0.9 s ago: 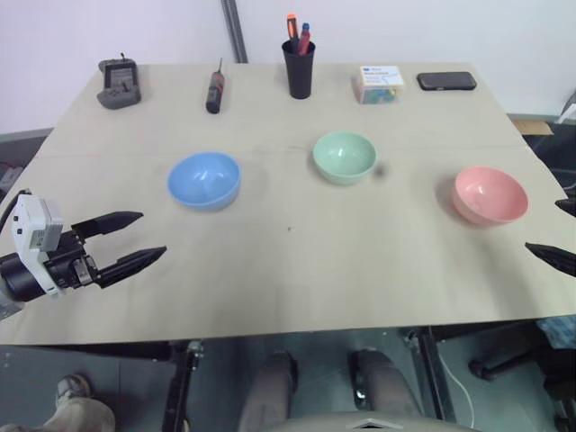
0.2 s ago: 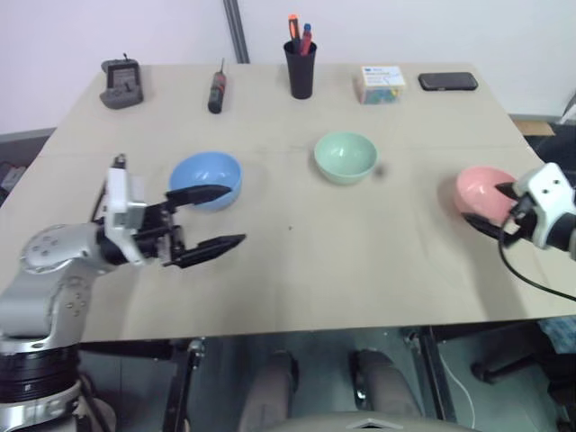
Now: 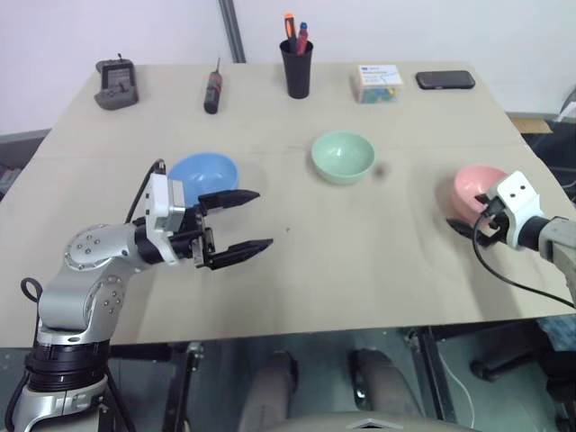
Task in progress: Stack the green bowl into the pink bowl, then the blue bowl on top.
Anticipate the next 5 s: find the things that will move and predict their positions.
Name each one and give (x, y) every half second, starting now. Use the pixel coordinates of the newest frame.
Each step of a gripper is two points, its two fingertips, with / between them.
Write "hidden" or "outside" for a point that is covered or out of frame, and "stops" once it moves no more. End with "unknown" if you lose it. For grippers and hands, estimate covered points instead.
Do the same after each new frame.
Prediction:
pink bowl: (489, 195) (483, 192) (374, 207) (343, 216) (312, 224) (306, 226) stops
green bowl: (344, 158) (344, 158) (344, 158) (344, 158) (344, 158) (344, 158) (351, 154) (338, 146) (305, 209) (309, 220) (309, 220)
left gripper: (260, 194)/(274, 240) (262, 192)/(277, 239) (236, 177)/(262, 213) (235, 180)/(260, 216) (234, 182)/(258, 219) (237, 189)/(257, 227) (228, 196)/(251, 233) (218, 192)/(246, 227) (201, 192)/(231, 223) (183, 173)/(217, 208) (203, 186)/(219, 206)
right gripper: (474, 197)/(446, 220) (462, 200)/(450, 206) (363, 228)/(353, 236) (343, 208)/(333, 235) (324, 189)/(314, 235) (344, 154)/(338, 197) (351, 172)/(345, 187) (334, 171)/(328, 184) (307, 206)/(303, 233) (332, 158)/(322, 212) (348, 141)/(328, 195)

